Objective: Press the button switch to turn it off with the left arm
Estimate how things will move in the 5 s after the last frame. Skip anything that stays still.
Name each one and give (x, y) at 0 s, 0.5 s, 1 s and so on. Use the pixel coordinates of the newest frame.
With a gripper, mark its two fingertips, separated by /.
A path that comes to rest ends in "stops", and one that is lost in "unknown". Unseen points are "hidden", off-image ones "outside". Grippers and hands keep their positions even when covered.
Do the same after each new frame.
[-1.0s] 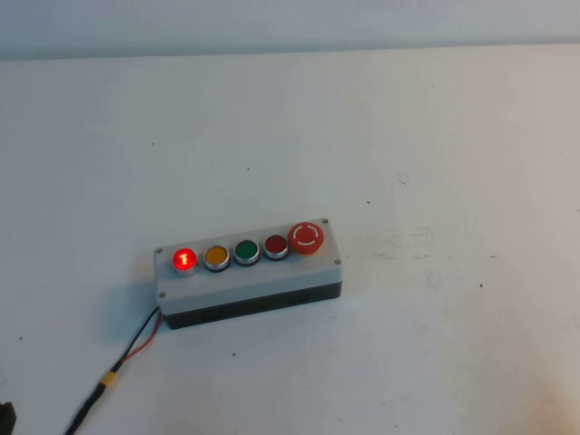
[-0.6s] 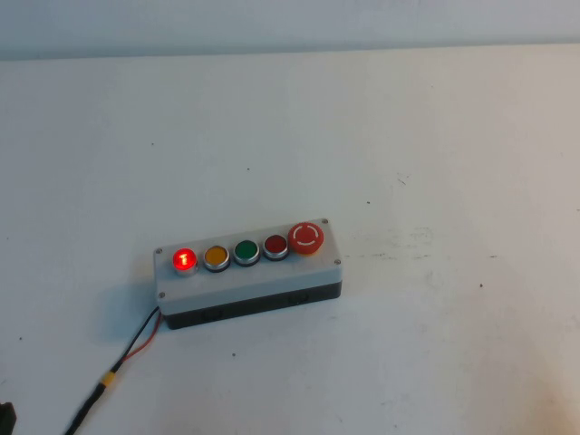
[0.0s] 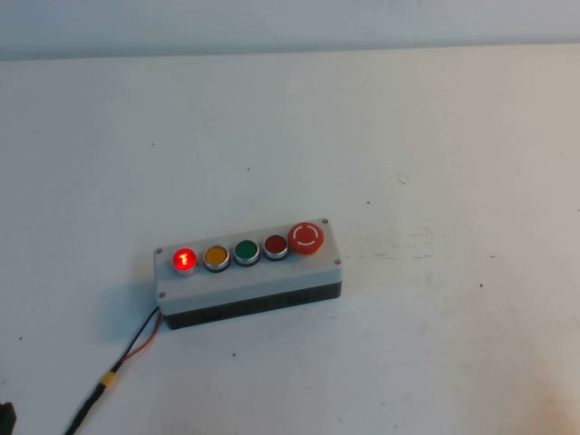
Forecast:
black robot gripper: (3, 404)/(11, 404) (3, 401)/(12, 401) (0, 360)/(6, 363) (67, 335)/(72, 347) (122, 296)/(118, 303) (146, 280)/(146, 284) (170, 264)/(174, 265) (184, 255)/(190, 254) (123, 167)/(137, 201) outside outside

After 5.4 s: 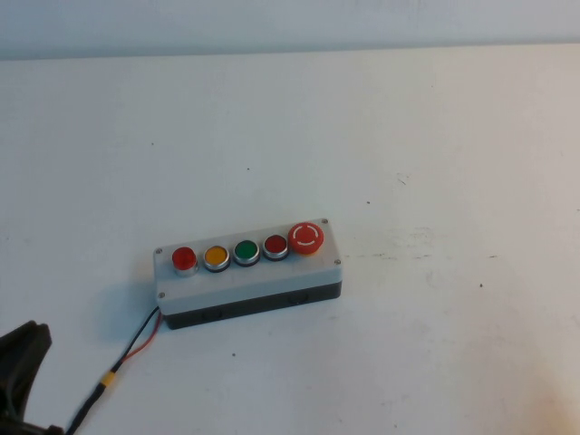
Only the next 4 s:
black robot gripper: (33, 323)/(46, 327) (1, 344)/(7, 353) (9, 381)/(23, 383) (18, 396)/(31, 399) (24, 405)/(35, 408) stops

